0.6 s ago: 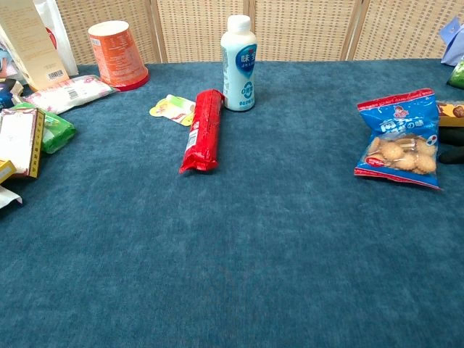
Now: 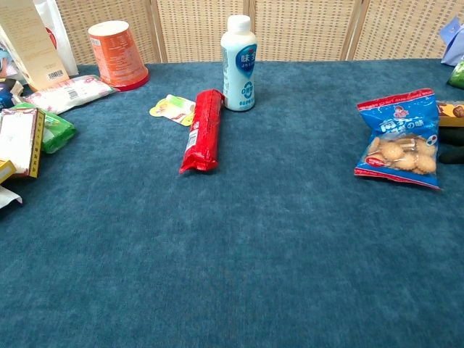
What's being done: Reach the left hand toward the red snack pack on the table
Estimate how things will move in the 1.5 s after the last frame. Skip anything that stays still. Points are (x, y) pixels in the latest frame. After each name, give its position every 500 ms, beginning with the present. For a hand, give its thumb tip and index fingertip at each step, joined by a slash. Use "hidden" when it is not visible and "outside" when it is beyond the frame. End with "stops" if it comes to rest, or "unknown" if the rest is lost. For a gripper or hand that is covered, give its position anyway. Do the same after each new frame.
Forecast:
left robot hand: outside (57, 113)/(126, 44) (130, 141)/(204, 99) (163, 152)/(240, 123)

